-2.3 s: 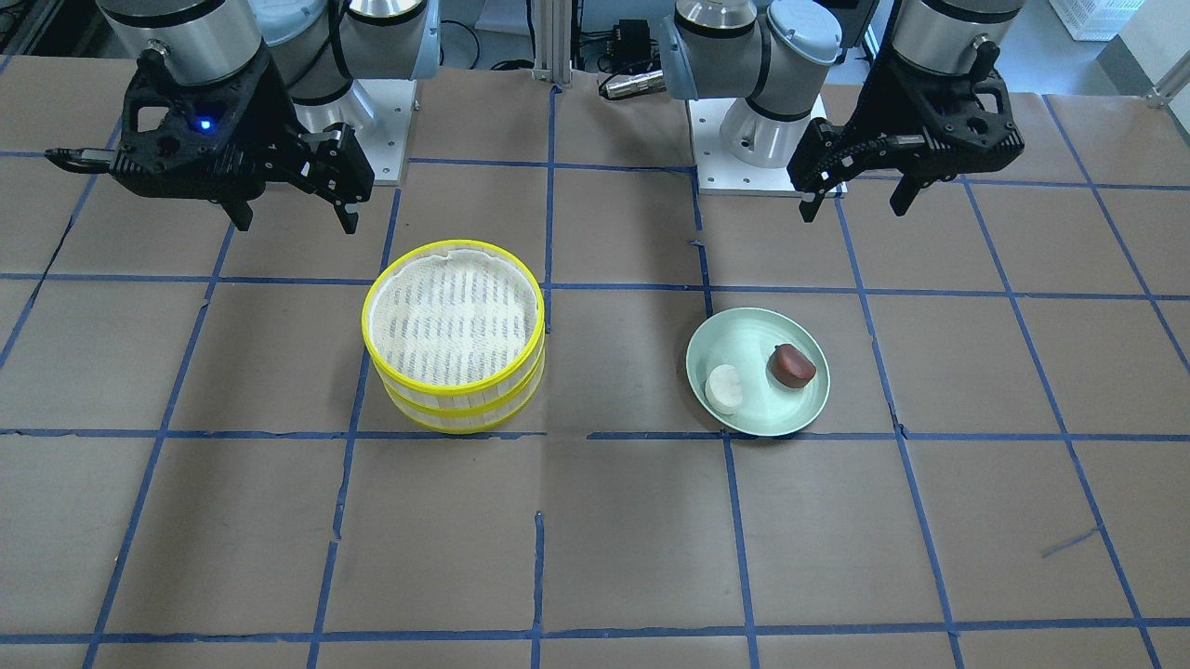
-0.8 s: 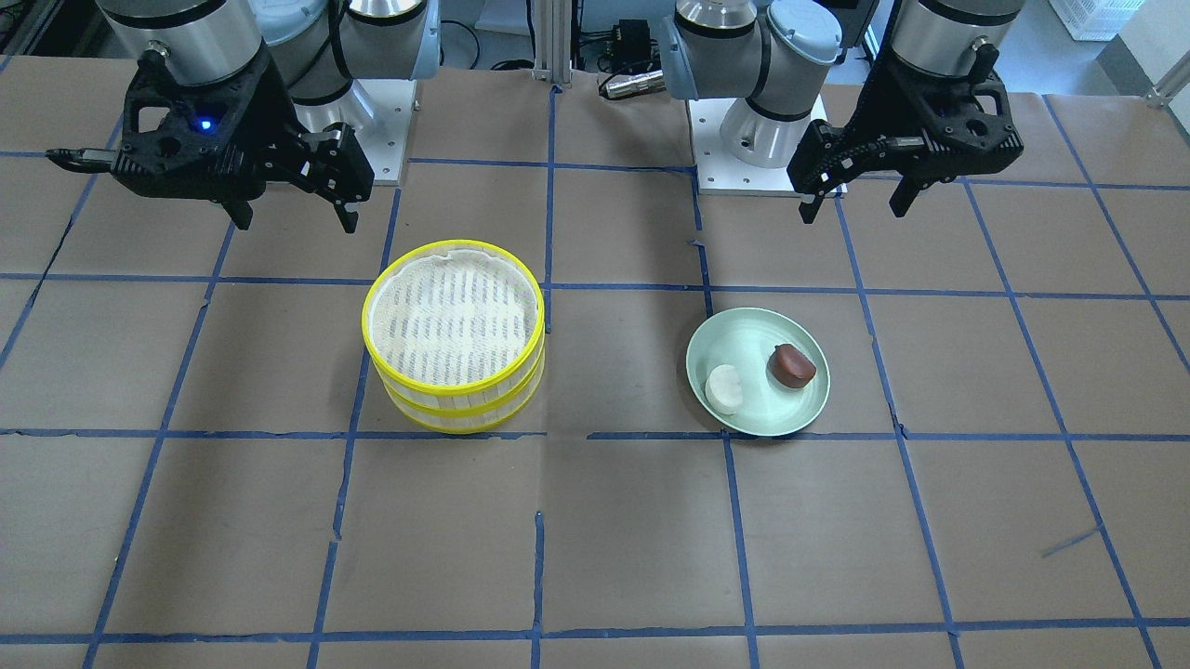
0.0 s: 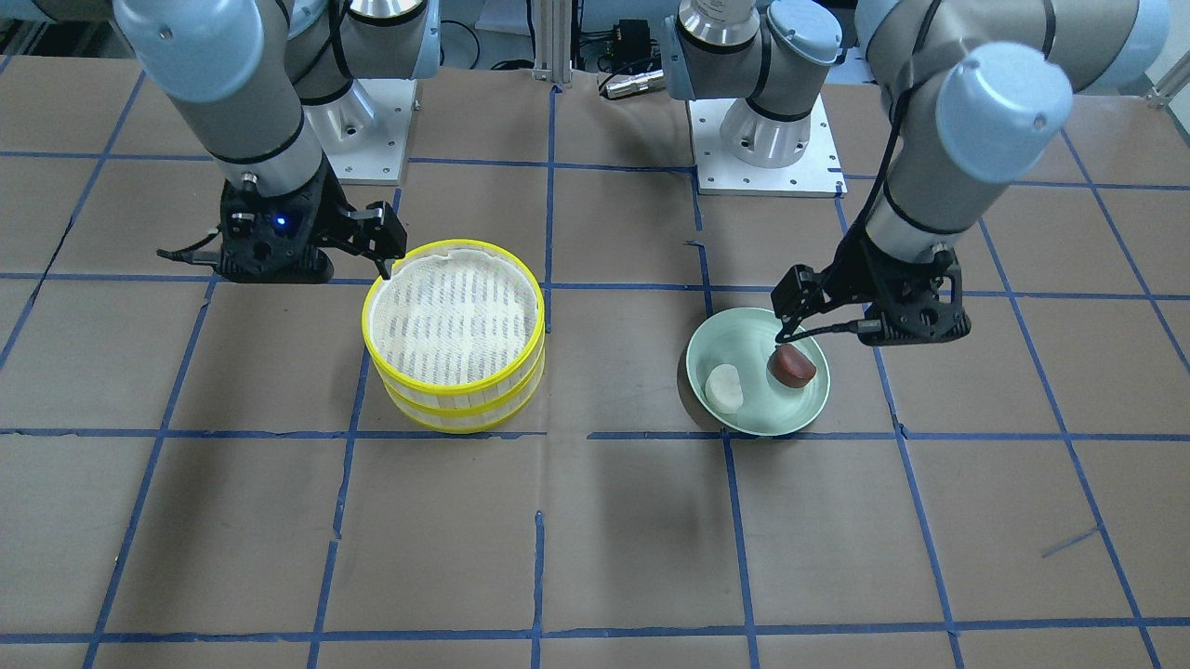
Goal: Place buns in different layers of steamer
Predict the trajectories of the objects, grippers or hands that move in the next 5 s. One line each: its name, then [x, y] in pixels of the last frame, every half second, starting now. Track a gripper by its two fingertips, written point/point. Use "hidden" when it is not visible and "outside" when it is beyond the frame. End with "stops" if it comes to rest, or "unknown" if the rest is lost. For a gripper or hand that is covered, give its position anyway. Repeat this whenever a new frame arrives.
yellow-rimmed steamer layer: [454, 323] [454, 323] [454, 323] [454, 323] [427, 332] [397, 343] [336, 342] [271, 341] [249, 340] [253, 339] [290, 339]
white bun: [725, 387] [725, 387] hidden hidden hidden hidden hidden [582, 364] [555, 375] [514, 392] [487, 403]
robot's left gripper: [864, 322]/[789, 324] [829, 387]/[761, 390] [774, 380]/[711, 387] [757, 397]/[696, 404] [738, 401]/[692, 408] [712, 402]/[707, 403] [717, 398]/[713, 399] [635, 378]/[632, 379] [535, 352]/[529, 353] [523, 361]/[488, 370] [627, 389]/[553, 395]
robot's right gripper: [384, 273]/[302, 273] [402, 319]/[331, 319] [397, 324]/[336, 324] [378, 327]/[358, 327] [370, 327]/[364, 327] [318, 335]/[311, 335] [185, 336]/[178, 335] [155, 331]/[148, 330] [158, 330]/[151, 329] [160, 329]/[153, 329] [186, 330]/[179, 330]

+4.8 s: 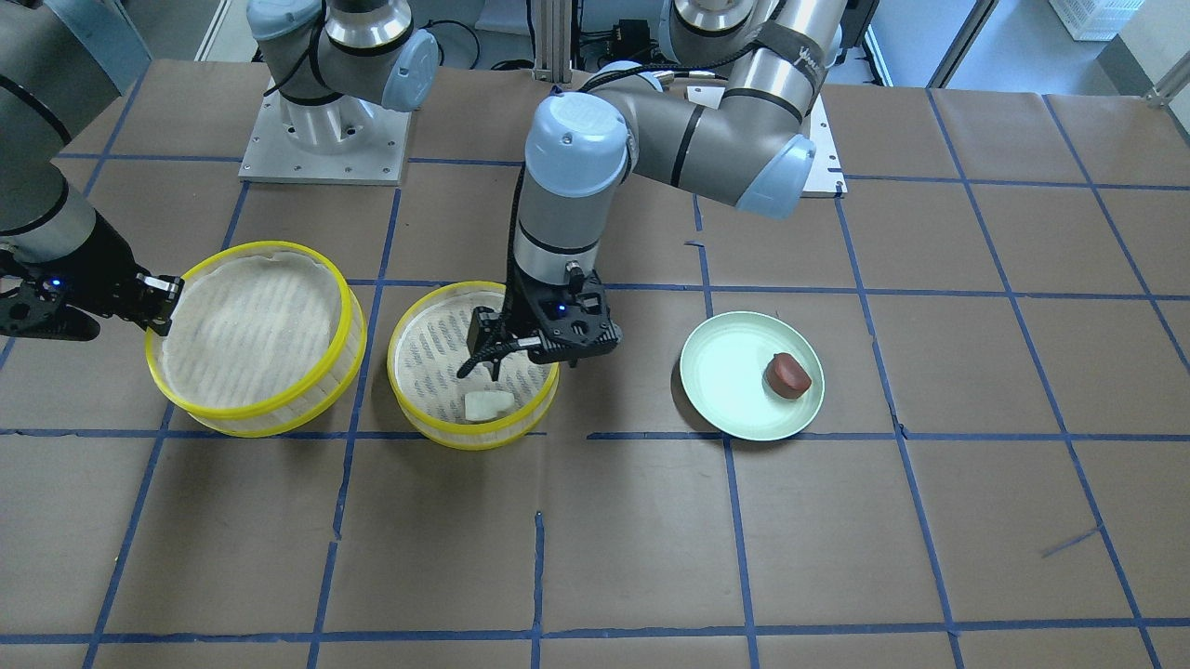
yellow-rimmed steamer layer: [255, 338] [350, 340] [445, 342] [455, 341] [466, 340] [466, 338] [463, 334] stops
brown bun: [788, 375] [788, 375] [788, 375] [790, 378] [792, 380] [788, 379] [781, 377] [755, 379] [728, 381] [696, 381] [646, 373]
robot's left gripper: [563, 365]/[496, 375] [747, 412]/[675, 416] [818, 399]/[756, 404] [820, 390]/[761, 398] [806, 388]/[765, 395] [801, 394]/[793, 395] [783, 381]/[775, 382] [731, 381]/[725, 383] [719, 382]/[713, 383] [676, 377]/[671, 378] [608, 357]/[603, 358]
robot's right gripper: [166, 329]/[159, 329] [274, 331]/[268, 331] [359, 333]/[352, 332] [375, 337]/[369, 336] [381, 339]/[374, 339] [381, 337]/[374, 336] [374, 332]/[367, 332] [372, 331]/[360, 331] [397, 334]/[322, 334] [366, 304]/[272, 302] [335, 271]/[236, 264]

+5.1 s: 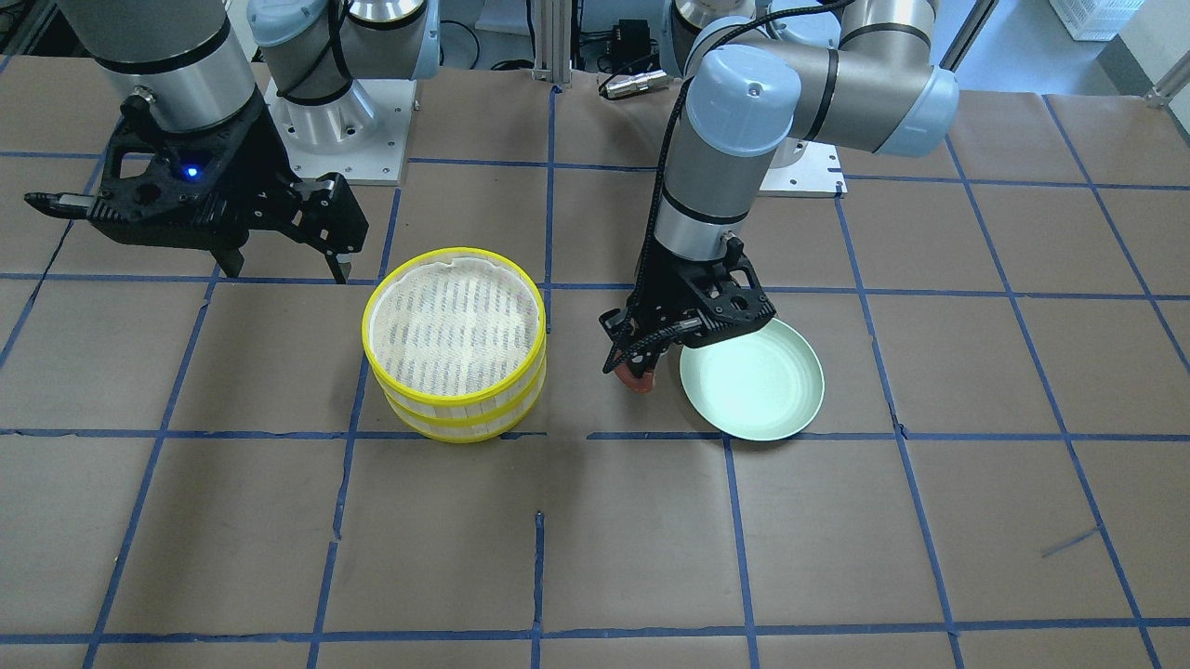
brown bun: [636, 372] [532, 348] [488, 344] [487, 353] stops
robot's left gripper: [586, 349]/[581, 351] [487, 335]/[481, 337] [495, 329]/[445, 343] [511, 322]/[438, 335] [616, 348]/[536, 352] [793, 294]/[711, 292] [861, 218]/[776, 216] [873, 209]/[784, 214] [848, 209]/[760, 215] [839, 218]/[750, 215] [840, 221]/[750, 215]

